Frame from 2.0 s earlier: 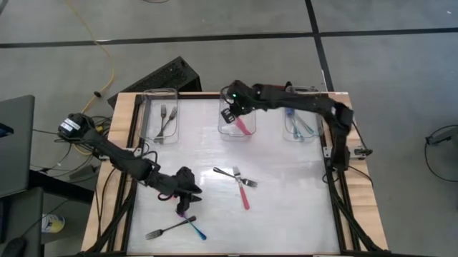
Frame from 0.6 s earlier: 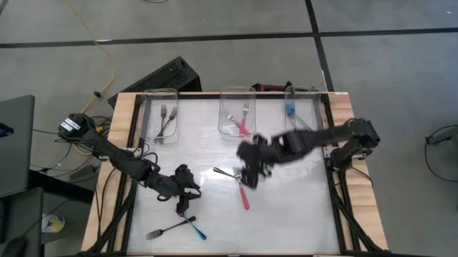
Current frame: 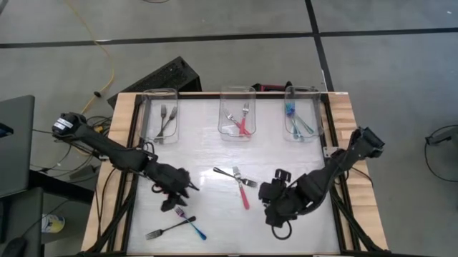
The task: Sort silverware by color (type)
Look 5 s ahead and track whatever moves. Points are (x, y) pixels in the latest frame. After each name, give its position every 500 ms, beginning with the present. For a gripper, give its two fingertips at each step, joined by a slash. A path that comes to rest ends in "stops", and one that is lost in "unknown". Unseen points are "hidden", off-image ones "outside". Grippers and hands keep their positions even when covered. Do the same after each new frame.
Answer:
iridescent blue fork: (191, 223) (191, 223) (191, 223) (191, 221) (191, 219) (192, 212) (199, 195) (206, 190) (211, 188) (213, 187) (213, 185)
robot's left gripper: (190, 199)/(188, 206) (170, 201)/(168, 208) (187, 213)/(183, 221) (186, 214)/(181, 221) (186, 211)/(183, 216) (184, 205)/(182, 209) (192, 187)/(192, 191) (198, 196)/(198, 199) (204, 193)/(204, 196) stops
robot's right gripper: (265, 203)/(268, 190) (250, 219)/(253, 207) (252, 222)/(255, 209) (255, 224)/(257, 211) (253, 223)/(255, 210) (251, 226)/(253, 214) (234, 204)/(237, 192) (226, 192)/(224, 178) (227, 187)/(224, 173) (227, 181)/(226, 175) (229, 181)/(229, 180)

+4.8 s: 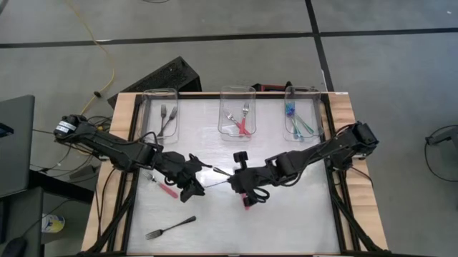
iridescent blue fork: (213, 185) hidden hidden hidden (310, 120) stops
pink-handled fork: (162, 186) (162, 186) (162, 186) (162, 186) (162, 186) (162, 186) (162, 186) (162, 186) (162, 186) hidden (189, 183)
robot's left gripper: (205, 191)/(205, 194) (202, 178)/(202, 184) (188, 154)/(188, 160) (193, 166)/(193, 173) (193, 168)/(193, 175) (193, 169)/(192, 177) (177, 187)/(176, 195) (159, 179)/(156, 187) (163, 180)/(160, 188) (165, 186)/(165, 188) (191, 183)/(191, 184)
robot's right gripper: (228, 179)/(228, 178) (254, 173)/(254, 173) (291, 126)/(291, 125) (305, 118)/(305, 118) (306, 115)/(310, 115) (286, 121)/(290, 120) (259, 154)/(261, 151) (251, 187)/(253, 184) (252, 194)/(254, 190) (250, 195)/(251, 191) (239, 188)/(240, 184)

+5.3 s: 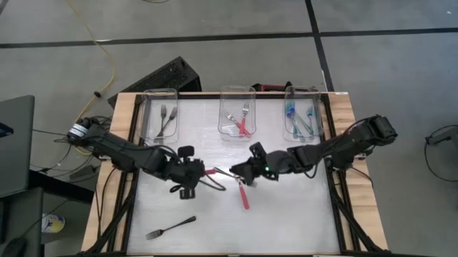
pink-handled fork: (198, 173) (204, 164) (204, 161) (202, 162) hidden hidden (196, 172) (199, 176) (201, 171) (204, 169) (204, 168)
robot's left gripper: (200, 174)/(200, 175) (207, 163)/(207, 165) (204, 163)/(205, 164) (200, 168)/(200, 169) (199, 168)/(199, 169) (197, 170)/(197, 172) (195, 174)/(196, 176) (196, 177)/(197, 178) (199, 172)/(200, 174) (203, 170)/(204, 172) (205, 167)/(205, 168)
robot's right gripper: (230, 170)/(232, 168) (224, 153)/(230, 152) (212, 154)/(219, 151) (211, 156)/(218, 152) (204, 161)/(212, 157) (206, 164)/(215, 159) (208, 164)/(216, 160) (211, 166)/(220, 162) (211, 165)/(219, 162) (210, 161)/(219, 159) (213, 159)/(215, 158)

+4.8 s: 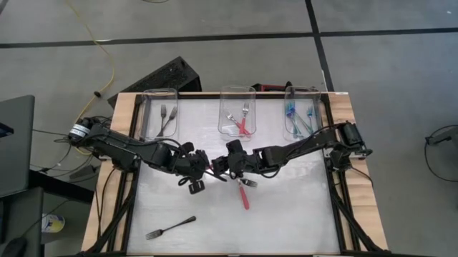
pink-handled fork: (204, 168) (205, 168) (228, 123) (240, 112) (239, 121) stops
dark metal fork: (236, 177) (236, 177) (236, 177) (236, 177) (236, 177) (236, 177) (236, 177) (236, 177) (236, 177) (230, 176) (202, 173)
pink-handled fork: (241, 188) (241, 188) (241, 188) (241, 188) (241, 188) (241, 188) (241, 188) (241, 188) (241, 188) (235, 189) (206, 190)
robot's left gripper: (204, 169)/(204, 170) (207, 166)/(208, 168) (192, 160)/(194, 163) (185, 162)/(186, 165) (181, 164)/(183, 167) (182, 162)/(183, 165) (191, 177)/(190, 181) (219, 183)/(218, 188) (230, 171)/(229, 180) (229, 176)/(228, 182) (203, 182)/(203, 182)
robot's right gripper: (212, 160)/(217, 159) (214, 159)/(215, 158) (234, 115)/(235, 114) (243, 92)/(244, 92) (238, 96)/(245, 95) (237, 139)/(242, 133) (243, 191)/(250, 185) (258, 194)/(264, 188) (274, 194)/(280, 186) (285, 185)/(291, 177) (285, 178)/(290, 170)

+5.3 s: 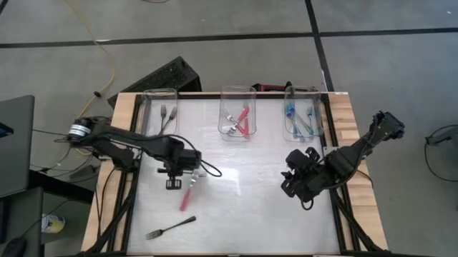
dark metal fork: (185, 171) (179, 160) (180, 134) (171, 113) (161, 120) stops
pink-handled fork: (189, 191) (189, 184) (193, 186) (193, 186) (193, 186) (193, 186) (193, 186) (193, 186) (196, 188) (208, 185) (227, 129)
robot's left gripper: (180, 173)/(180, 173) (173, 164)/(173, 164) (173, 139)/(173, 139) (163, 116)/(163, 116) (156, 117)/(156, 117) (157, 111)/(164, 115) (188, 146)/(191, 152) (189, 182)/(194, 187) (190, 189)/(195, 194) (204, 195)/(204, 196) (233, 134)/(233, 134)
robot's right gripper: (282, 172)/(288, 164) (272, 165)/(278, 157) (269, 162)/(275, 154) (263, 172)/(268, 164) (261, 180)/(265, 171) (260, 181)/(265, 173) (276, 207)/(278, 197) (281, 229)/(281, 218) (259, 236)/(262, 227) (250, 250)/(253, 242) (265, 202)/(267, 192)

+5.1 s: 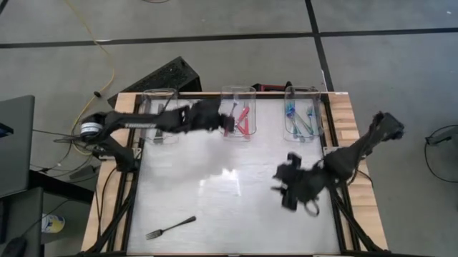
dark metal fork: (170, 228) (170, 228) (170, 228) (170, 228) (170, 228) (175, 231) (173, 220) (173, 221) (171, 205) (166, 160) (161, 114)
robot's left gripper: (232, 121)/(233, 121) (232, 115)/(234, 115) (224, 120)/(229, 124) (186, 191)/(185, 199) (173, 229)/(173, 238) (176, 226)/(178, 234) (177, 219)/(177, 228) (175, 214)/(175, 222) (174, 206)/(174, 206) (174, 137)/(174, 137) (150, 103)/(150, 103)
robot's right gripper: (270, 189)/(272, 179) (275, 170)/(278, 161) (270, 172)/(275, 165) (253, 180)/(258, 174) (256, 186)/(259, 177) (268, 189)/(269, 179) (264, 186)/(266, 176) (260, 186)/(263, 177) (259, 187)/(263, 178) (261, 191)/(265, 183) (262, 194)/(267, 186)

